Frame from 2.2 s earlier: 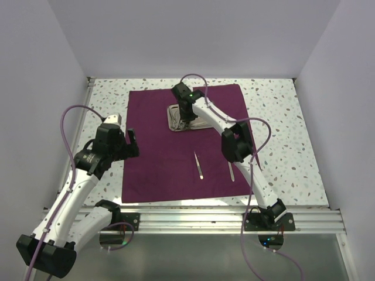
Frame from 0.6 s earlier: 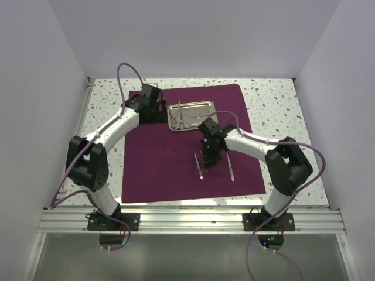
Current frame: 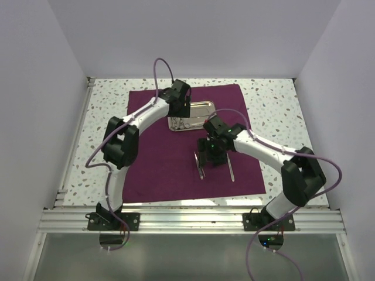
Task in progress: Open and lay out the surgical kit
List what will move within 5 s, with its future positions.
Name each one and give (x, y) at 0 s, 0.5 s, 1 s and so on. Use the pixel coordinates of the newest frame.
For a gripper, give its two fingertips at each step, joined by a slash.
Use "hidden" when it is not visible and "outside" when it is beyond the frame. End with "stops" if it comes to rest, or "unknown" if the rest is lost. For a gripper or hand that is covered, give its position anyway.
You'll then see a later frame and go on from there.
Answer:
thin steel tweezers: (181, 118) (181, 118) (181, 118) (181, 117) (182, 127) (186, 149) (192, 159) (193, 163) stops
robot's left gripper: (171, 115)/(185, 116) (178, 112)/(186, 113) (178, 115)/(184, 116) (181, 115)/(181, 115) (181, 111)/(181, 111) (185, 148)/(185, 148) (187, 158)/(205, 155) (178, 120)/(198, 123) (161, 104)/(177, 104) (173, 104)/(185, 104) (176, 108)/(183, 108)
robot's right gripper: (200, 166)/(213, 166) (209, 164)/(222, 163) (213, 165)/(226, 164) (214, 166)/(226, 165) (216, 158)/(231, 158) (226, 140)/(244, 142) (233, 147)/(251, 148) (240, 149)/(259, 152) (238, 150)/(257, 152) (232, 147)/(251, 148) (230, 145)/(248, 145)

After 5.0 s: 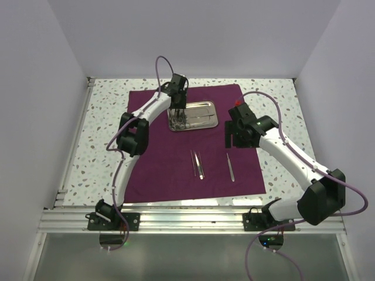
steel surgical scissors: (178, 114) (178, 114) (178, 111) (177, 112) (155, 149) (155, 170) stops
ring-handled steel forceps: (175, 119) (175, 119) (171, 116) (166, 120) stops
robot's left gripper: (176, 108)/(183, 108) (178, 108)/(180, 108) (178, 97)/(179, 97) (179, 98)/(180, 98) (156, 138)/(157, 138) (147, 152)/(165, 150) (149, 124)/(165, 120) (157, 118)/(172, 107) (159, 124)/(169, 110) (163, 123)/(169, 113) (167, 117)/(168, 115)
robot's right gripper: (230, 145)/(248, 145) (229, 145)/(247, 145) (229, 148)/(246, 148) (233, 152)/(250, 153) (231, 157)/(248, 157) (231, 156)/(248, 156) (235, 160)/(253, 161) stops

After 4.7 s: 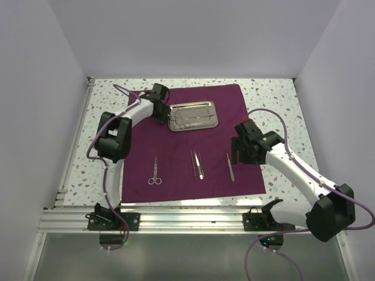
ring-handled steel forceps: (166, 120) (167, 118) (165, 106) (170, 108) (172, 109) (172, 109) (172, 109) (172, 109) (171, 112) (166, 115) (161, 131)
robot's left gripper: (166, 119)/(168, 115) (167, 116)/(169, 114) (167, 104)/(168, 103) (162, 121)/(162, 121) (152, 124)/(165, 122) (161, 105)/(173, 100) (160, 104)/(171, 97) (160, 106)/(168, 100) (165, 101)/(165, 101) (172, 96)/(172, 95) (164, 116)/(164, 116)
robot's right gripper: (235, 162)/(253, 162) (234, 161)/(251, 161) (233, 160)/(251, 159) (232, 158)/(250, 157) (228, 154)/(244, 154) (236, 158)/(253, 159) (236, 160)/(253, 161) (233, 159)/(251, 159) (231, 156)/(248, 156) (228, 154)/(245, 153) (227, 152)/(244, 152)

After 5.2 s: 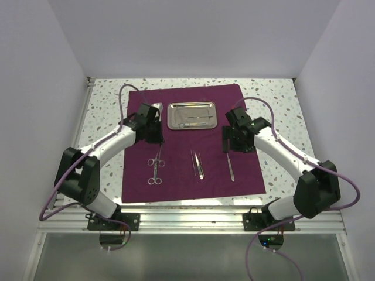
ring-handled steel forceps: (158, 155) (162, 170) stops
steel surgical scissors: (192, 124) (192, 124) (192, 124) (192, 124) (192, 124) (192, 124) (192, 124) (192, 123) (187, 112) (181, 112) (178, 113)
robot's left gripper: (163, 141)/(163, 141) (158, 143)/(168, 143) (176, 111)/(184, 110) (179, 110)/(185, 109) (176, 108)/(182, 107) (178, 107)/(180, 107) (180, 108)/(180, 108) (182, 110)/(182, 110) (183, 95)/(183, 95) (177, 110)/(177, 110) (162, 106)/(176, 105)
robot's right gripper: (226, 151)/(243, 151) (230, 152)/(247, 153) (238, 160)/(255, 163) (244, 167)/(262, 170) (243, 168)/(262, 171) (242, 167)/(260, 170) (241, 166)/(259, 169) (241, 167)/(259, 171) (238, 165)/(256, 168) (236, 164)/(253, 167) (235, 164)/(252, 167)

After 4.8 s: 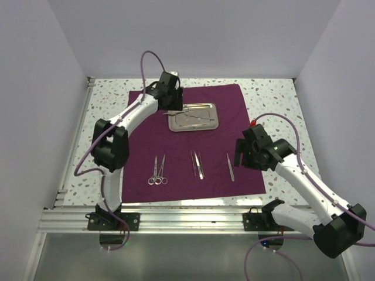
steel instrument tray: (193, 117) (193, 117) (193, 117) (193, 117) (193, 117) (193, 117) (193, 117) (194, 114) (195, 109) stops
steel surgical scissors: (178, 113) (178, 113) (178, 113) (178, 113) (178, 113) (178, 113) (178, 113) (179, 115) (176, 114) (170, 109) (160, 114)
robot's left gripper: (167, 108)/(180, 108) (158, 110)/(171, 106) (157, 120)/(167, 116) (159, 111)/(170, 103) (158, 119)/(168, 108) (160, 123)/(169, 111) (164, 119)/(171, 107) (167, 112)/(168, 110) (169, 109)/(169, 109) (168, 105)/(168, 105) (164, 100)/(164, 100)

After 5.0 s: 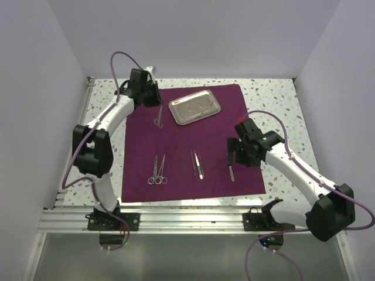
steel surgical scissors: (159, 115) (156, 148) (155, 162) stops
slim steel scalpel handle: (203, 112) (203, 112) (203, 112) (203, 112) (203, 112) (203, 112) (203, 112) (202, 113) (197, 116) stops
robot's left gripper: (163, 103)/(163, 103) (161, 147)/(161, 147) (149, 147)/(160, 146) (134, 156)/(145, 155) (132, 161)/(144, 159) (133, 162)/(145, 162) (133, 163)/(146, 163) (134, 164)/(147, 164) (134, 165)/(146, 165) (136, 160)/(149, 159) (173, 100)/(183, 102)
robot's right gripper: (229, 164)/(246, 165) (222, 146)/(239, 146) (208, 115)/(224, 116) (199, 107)/(212, 110) (198, 102)/(210, 105) (203, 100)/(213, 103) (207, 100)/(210, 101) (208, 102)/(208, 102) (203, 103)/(203, 103) (198, 111)/(208, 113) (211, 128)/(224, 129)

